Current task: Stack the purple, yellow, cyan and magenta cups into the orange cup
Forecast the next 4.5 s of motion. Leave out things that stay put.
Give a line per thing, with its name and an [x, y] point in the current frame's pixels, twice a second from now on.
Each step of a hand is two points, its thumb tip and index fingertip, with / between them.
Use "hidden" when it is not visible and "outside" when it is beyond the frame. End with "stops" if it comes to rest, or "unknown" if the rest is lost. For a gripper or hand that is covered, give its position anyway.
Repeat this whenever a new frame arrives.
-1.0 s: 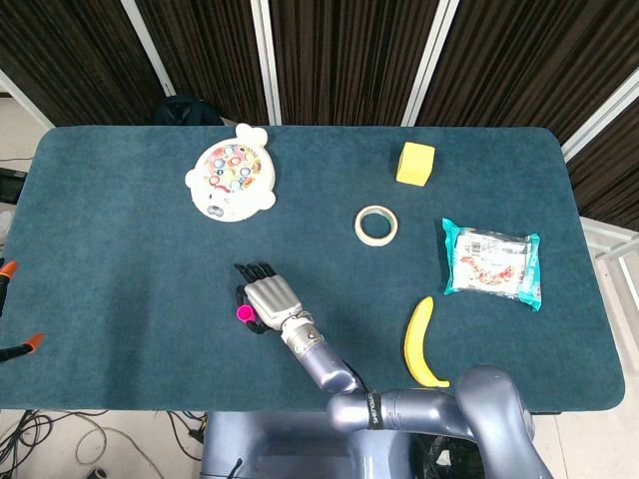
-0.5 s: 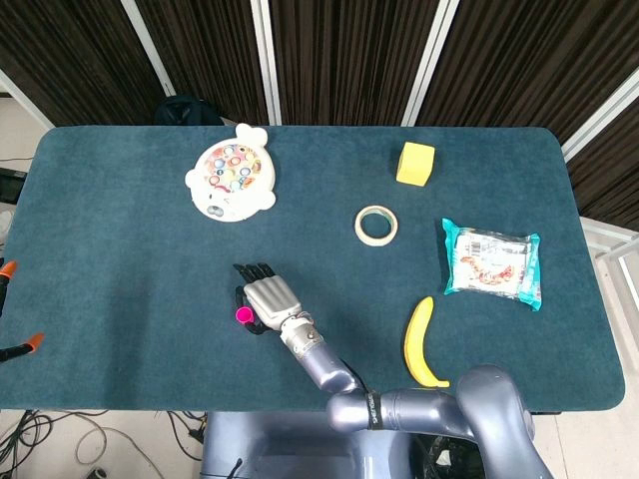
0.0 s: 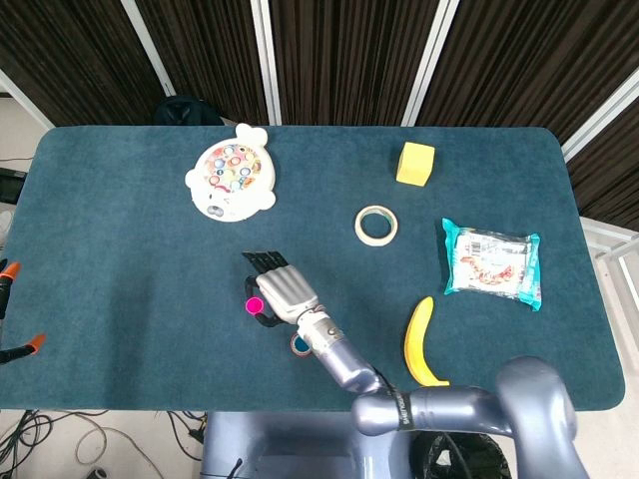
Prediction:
magenta cup: [255, 305] [289, 316] [307, 328] [311, 338] [308, 342] stops
right robot hand: [257, 315]/[250, 296] [291, 326]/[284, 307] [310, 339]/[302, 320] [314, 349]/[305, 329] [311, 353]/[303, 333] [309, 355]/[301, 335] [313, 348]/[303, 320] [325, 330]/[308, 283] [437, 292]/[438, 235] [515, 325]/[517, 271]

